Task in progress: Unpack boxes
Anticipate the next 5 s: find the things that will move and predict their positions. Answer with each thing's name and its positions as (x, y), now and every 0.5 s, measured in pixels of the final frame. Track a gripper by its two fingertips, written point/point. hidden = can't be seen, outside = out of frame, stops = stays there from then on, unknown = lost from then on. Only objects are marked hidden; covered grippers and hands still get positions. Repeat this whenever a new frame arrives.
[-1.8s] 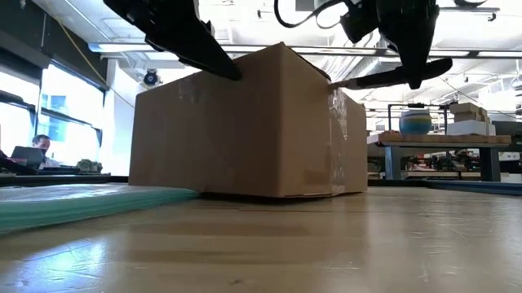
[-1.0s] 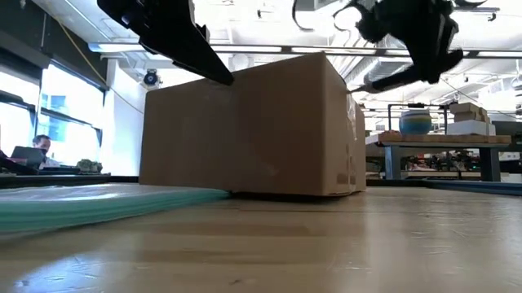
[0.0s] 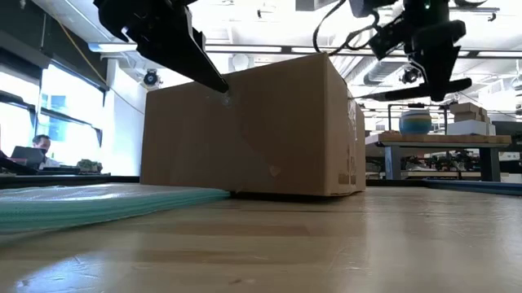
black utility knife: (413, 91) (408, 83) (410, 83) (413, 83) (429, 91) (423, 89) (420, 90) (409, 90) (412, 87) (410, 60) (382, 28)
robot's left gripper: (228, 88)/(224, 86) (234, 89)/(233, 88) (234, 89)/(230, 86) (231, 87)/(227, 84) (231, 85)/(226, 81) (231, 85)/(226, 80) (233, 87)/(230, 83) (242, 83)/(241, 78) (253, 78)/(254, 72) (256, 95)/(259, 91) (210, 40)/(214, 35)
robot's right gripper: (438, 108)/(436, 107) (427, 100)/(425, 100) (427, 101)/(424, 101) (430, 99)/(429, 100) (457, 109)/(454, 109) (442, 101)/(440, 100) (442, 108)/(438, 107) (430, 109)/(426, 109) (434, 107)/(429, 108) (440, 83)/(430, 85) (384, 64)/(386, 70)

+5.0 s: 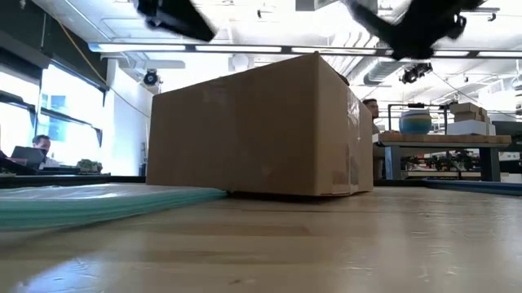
brown cardboard box: (261, 132) (261, 132) (244, 118) (249, 121) (278, 136) (290, 135) (292, 135) (292, 135) (288, 135) (270, 133) (282, 135)
black utility knife: (382, 28) (369, 72) (350, 70) (339, 63) (342, 37) (340, 20) (325, 43) (312, 32) (345, 48) (355, 65) (366, 70)
teal zippered mesh pouch: (91, 203) (91, 203) (89, 204) (90, 205) (99, 207) (117, 211) (122, 212) (122, 212) (122, 212) (122, 212) (127, 218)
robot's left gripper: (210, 40)/(214, 35) (170, 95)/(171, 95) (187, 123)/(187, 123) (167, 83)/(167, 83) (184, 83)/(184, 83) (263, 43)/(263, 43) (211, 51)/(211, 51) (172, 109)/(172, 109) (181, 125)/(181, 125) (174, 146)/(174, 146) (180, 132)/(180, 132)
robot's right gripper: (384, 64)/(386, 70) (361, 102)/(371, 107) (329, 112)/(340, 117) (326, 102)/(336, 102) (347, 51)/(354, 53) (332, 48)/(339, 54) (309, 90)/(315, 93) (301, 111)/(307, 111) (355, 68)/(361, 71) (345, 116)/(355, 121) (368, 112)/(377, 112)

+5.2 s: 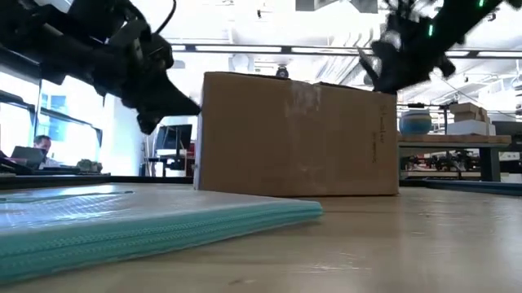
brown cardboard box: (295, 137) (314, 135) (316, 134) (316, 134) (319, 134) (331, 134) (338, 133) (339, 133) (342, 134) (349, 134) (372, 134)
black utility knife: (371, 69) (400, 34) (453, 62) (450, 67) (442, 72) (452, 60) (466, 58) (471, 62) (467, 63) stops
robot's left gripper: (201, 108)/(201, 108) (251, 96)/(251, 96) (248, 91)/(248, 91) (247, 110)/(247, 110) (252, 115)/(252, 115) (253, 112)/(253, 112) (253, 106)/(253, 106) (255, 101)/(255, 101) (258, 96)/(258, 96) (268, 104)/(268, 104) (270, 104)/(270, 104)
robot's right gripper: (372, 97)/(380, 98) (405, 58)/(410, 66) (484, 81)/(491, 81) (466, 88)/(473, 88) (463, 101)/(468, 102) (472, 75)/(477, 78) (505, 70)/(510, 72) (511, 82)/(516, 82) (496, 85)/(500, 87) (499, 87)/(501, 89) (504, 91)/(500, 92)

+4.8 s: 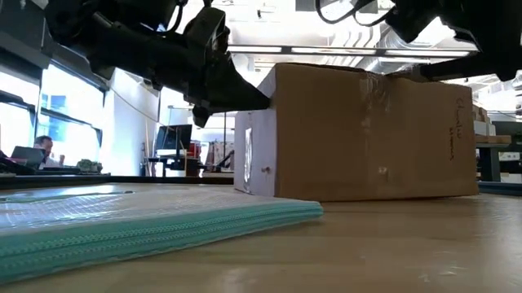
brown cardboard box: (354, 134) (400, 133) (398, 125) (351, 124) (316, 127) (294, 133) (274, 133) (254, 132) (234, 132) stops
black utility knife: (461, 67) (469, 55) (485, 31) (459, 39) (456, 33) (481, 8) (430, 20) (378, 31) (327, 42) hidden (298, 2)
robot's left gripper: (270, 104)/(270, 104) (270, 103)/(270, 103) (251, 43)/(251, 43) (313, 5)/(313, 5) (326, 89)/(326, 89) (295, 97)/(295, 97) (270, 57)/(270, 57) (222, 104)/(222, 104) (202, 54)/(202, 54) outside outside
robot's right gripper: (501, 93)/(501, 94) (503, 83)/(498, 86) outside (479, 67)/(466, 68) (510, 61)/(496, 64) outside (418, 71)/(417, 72) (333, 139)/(343, 140) (321, 87)/(327, 90) outside (252, 4)/(259, 12)

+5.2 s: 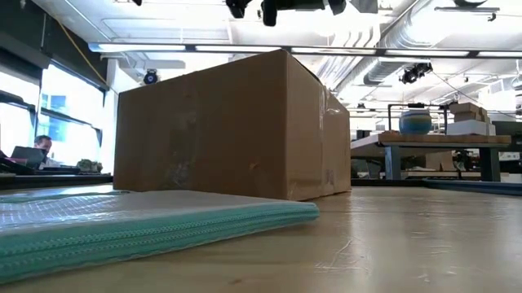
black utility knife: (298, 2) (311, 3) (326, 2) hidden hidden hidden (355, 28) (400, 77) (399, 79) (396, 74) (394, 71)
robot's left gripper: outside outside outside outside outside outside outside (222, 23)/(217, 9) (286, 70)/(287, 66) (292, 102)/(293, 100) (291, 86)/(292, 83)
robot's right gripper: (252, 7)/(260, 15) (259, 20)/(270, 31) outside/(285, 12) outside outside outside (360, 39)/(366, 47) (409, 85)/(412, 87) (406, 88)/(407, 90) (403, 80)/(403, 81) (403, 80)/(403, 80)

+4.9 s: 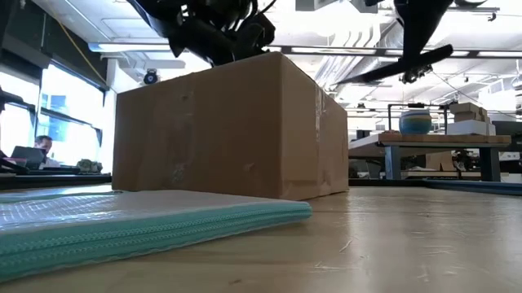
brown cardboard box: (232, 133) (232, 131) (228, 130) (223, 131) (223, 133) (223, 133) (223, 133) (223, 133) (223, 133) (221, 132) (216, 130)
black utility knife: (396, 68) (390, 76) (386, 73) (381, 85) (375, 106) (376, 109) (377, 107) (378, 106) (387, 84) (378, 84) (369, 78)
robot's left gripper: (292, 96)/(293, 94) (270, 34)/(269, 30) (247, 55)/(242, 53) (263, 58)/(260, 55) (265, 62)/(262, 59) (263, 62)/(261, 59) (264, 60)/(261, 57) (265, 58)/(262, 55) (265, 56)/(262, 53) (264, 45)/(262, 41) (225, 58)/(223, 54)
robot's right gripper: (405, 76)/(405, 76) (398, 84)/(397, 84) (398, 82)/(396, 84) (398, 75)/(394, 78) (398, 80)/(397, 80) (397, 98)/(396, 95) (366, 131)/(373, 127) (379, 128)/(383, 126) (399, 96)/(400, 98) (386, 98)/(384, 97) (383, 95)/(380, 94)

